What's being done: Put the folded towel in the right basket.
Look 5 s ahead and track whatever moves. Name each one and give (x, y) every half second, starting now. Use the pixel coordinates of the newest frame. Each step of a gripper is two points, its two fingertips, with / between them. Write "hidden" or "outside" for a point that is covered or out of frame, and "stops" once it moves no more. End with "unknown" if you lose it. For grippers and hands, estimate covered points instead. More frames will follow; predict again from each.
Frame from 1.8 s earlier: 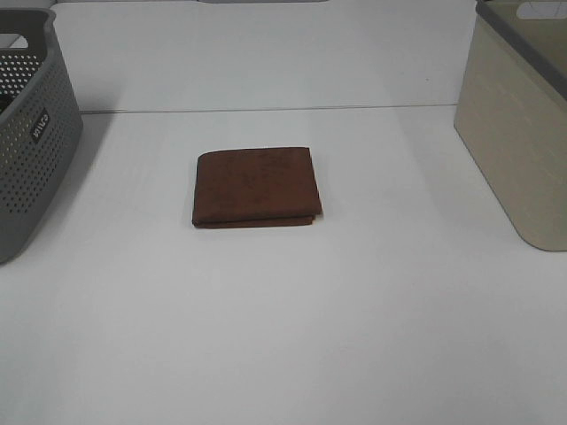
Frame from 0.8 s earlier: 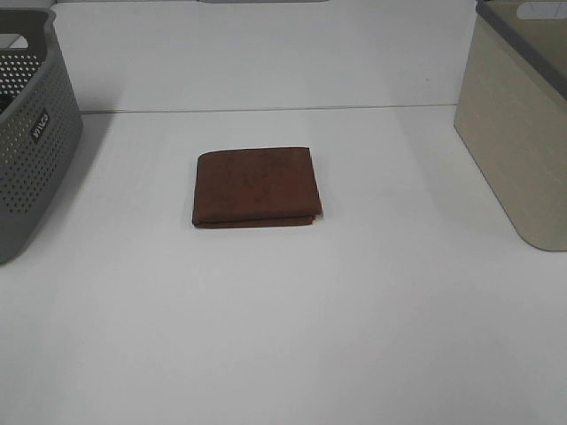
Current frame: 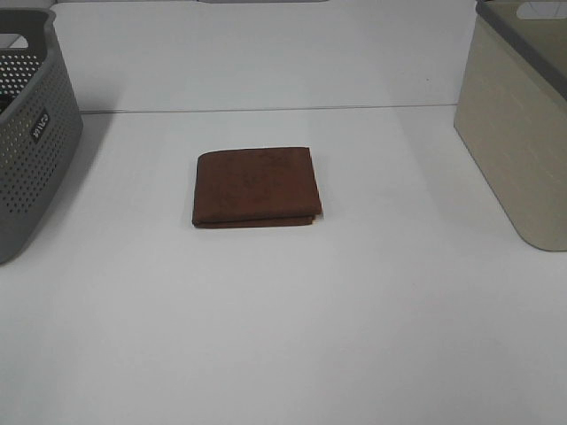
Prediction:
black robot gripper: outside outside outside outside outside outside outside (390, 36)/(437, 39) (357, 83)/(402, 92) (316, 145)/(356, 159) (299, 170)/(334, 185)

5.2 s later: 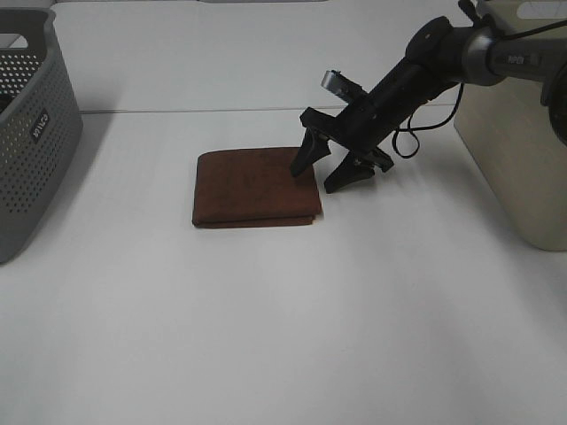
folded brown towel: (256, 187) (259, 180) (265, 169) (312, 66) (413, 9) (552, 3) hidden hidden hidden hidden hidden
black robot gripper: (294, 176)/(328, 192) (286, 168)/(310, 179) (287, 155)/(298, 158) (318, 46)/(326, 50) outside outside outside outside (501, 10)/(551, 18) outside outside

